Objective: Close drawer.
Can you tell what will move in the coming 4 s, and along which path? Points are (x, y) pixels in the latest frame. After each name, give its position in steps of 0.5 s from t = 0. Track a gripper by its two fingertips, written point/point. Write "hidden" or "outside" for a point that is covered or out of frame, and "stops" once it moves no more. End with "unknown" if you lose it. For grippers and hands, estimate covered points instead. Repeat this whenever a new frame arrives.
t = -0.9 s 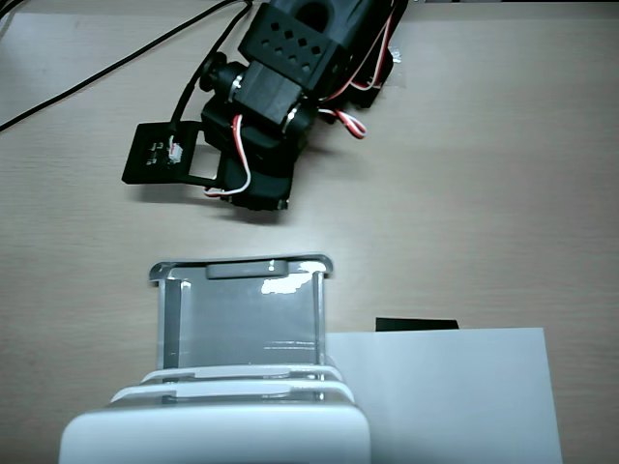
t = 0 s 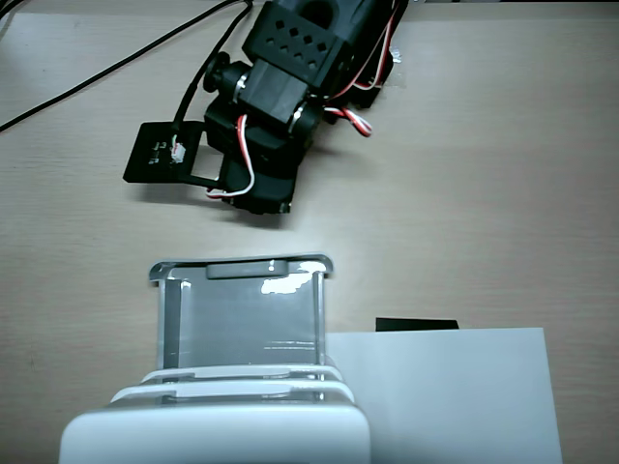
translucent gray plastic drawer: (242, 325) (242, 325) (242, 325) (242, 326) (244, 362) (244, 406) (244, 420) stops
gripper: (261, 198)/(261, 198) (260, 198)/(260, 198) (259, 201)/(259, 201) (252, 224)/(252, 224) (249, 269)/(249, 269) (242, 322)/(242, 322) (238, 335)/(238, 335) (236, 282)/(236, 282) (213, 261)/(213, 261)

